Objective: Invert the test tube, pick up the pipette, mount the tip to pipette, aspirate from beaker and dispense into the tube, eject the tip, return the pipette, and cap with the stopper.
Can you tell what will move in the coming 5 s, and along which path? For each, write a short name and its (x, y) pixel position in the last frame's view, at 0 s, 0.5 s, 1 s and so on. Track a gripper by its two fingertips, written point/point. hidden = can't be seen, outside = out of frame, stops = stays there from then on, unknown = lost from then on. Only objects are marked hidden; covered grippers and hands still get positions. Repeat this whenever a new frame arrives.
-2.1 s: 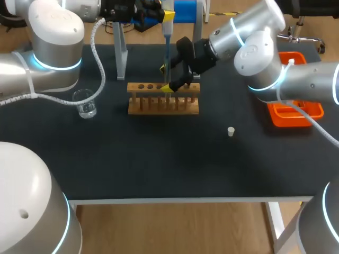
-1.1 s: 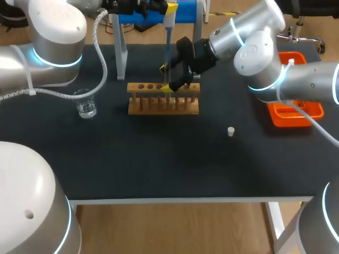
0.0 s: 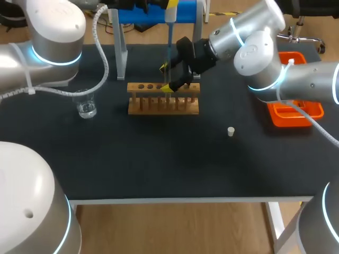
white and blue pipette: (171, 13) (171, 10) (170, 7) (163, 9) (155, 26) (155, 52) (160, 70) (164, 75) (168, 79) stops
clear pipette tip: (169, 66) (169, 63) (168, 60) (160, 62) (153, 76) (155, 99) (161, 117) (163, 122) (166, 127) stops
robot's left gripper: outside outside outside outside (156, 5)/(160, 11) (159, 35)/(163, 41) (166, 60)/(169, 66) (173, 67)/(175, 73) stops

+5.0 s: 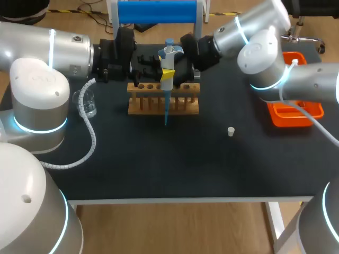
robot's right gripper: (162, 86)/(162, 68) (175, 78)/(175, 60) (195, 77)/(193, 58) (208, 85)/(201, 65) (201, 92)/(193, 72) (187, 97)/(181, 75) (178, 98)/(173, 76) (168, 96)/(164, 74) (161, 97)/(157, 76) (159, 95)/(154, 74) (158, 90)/(155, 78)

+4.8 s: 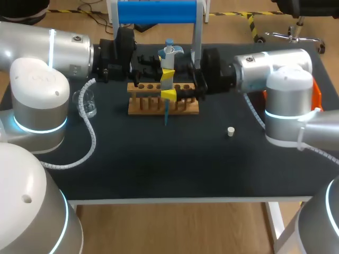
white and blue pipette: (168, 79) (168, 80) (173, 78) (178, 76) (183, 74) (204, 65) (225, 58) (247, 52) (269, 47) (293, 44) (307, 43)
clear pipette tip: (166, 127) (165, 128) (171, 125) (176, 123) (181, 120) (199, 113) (218, 107) (237, 102) (257, 97) (277, 90) (289, 88)
robot's left gripper: (172, 65)/(174, 71) (173, 66)/(174, 72) (173, 65)/(174, 71) (171, 61)/(176, 75) (170, 58)/(177, 79) stops
robot's right gripper: (159, 93)/(154, 75) (157, 86)/(155, 80) (157, 85)/(156, 79) (159, 85)/(158, 79) (173, 78)/(172, 73) (192, 73)/(191, 67) (214, 64)/(213, 58) (235, 59)/(235, 53) (256, 53)/(255, 48) (281, 52)/(280, 46) (295, 49)/(294, 44)

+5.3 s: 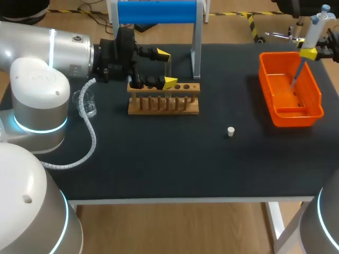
white and blue pipette: (309, 44) (314, 50) (317, 56) (317, 57) stops
clear pipette tip: (291, 88) (294, 93) (296, 97) stops
robot's left gripper: (170, 58)/(177, 79) (170, 58)/(177, 79) (170, 58)/(177, 79) (170, 58)/(177, 79) (170, 58)/(177, 79) (170, 58)/(177, 79) (170, 58)/(177, 79) (186, 49)/(194, 69) (230, 32)/(240, 50) (265, 28)/(279, 46) (281, 35)/(288, 43)
robot's right gripper: (298, 51)/(296, 45) (303, 57)/(300, 52) (307, 64)/(304, 59) stops

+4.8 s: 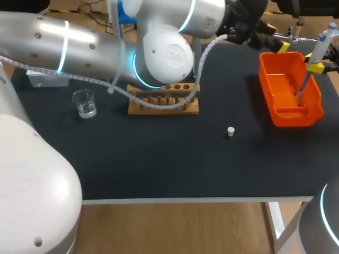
robot's left gripper: (277, 32)/(288, 45) (284, 39)/(285, 39) (297, 33)/(297, 33) (314, 28)/(314, 28) (322, 26)/(322, 26) (326, 25)/(326, 25) (326, 30)/(326, 30) (325, 32)/(325, 32) (323, 34)/(323, 34) (323, 35)/(323, 35) (321, 38)/(321, 38)

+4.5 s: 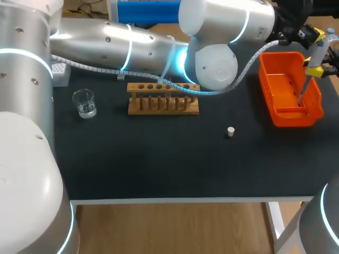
robot's left gripper: (323, 35)/(323, 35) (321, 38)/(321, 38) (317, 37)/(317, 37) (315, 29)/(315, 29) (311, 14)/(318, 23) (302, 9)/(316, 30) (288, 10)/(297, 30) (264, 25)/(272, 44) (237, 47)/(247, 66) (213, 63)/(224, 83) (195, 72)/(206, 93)

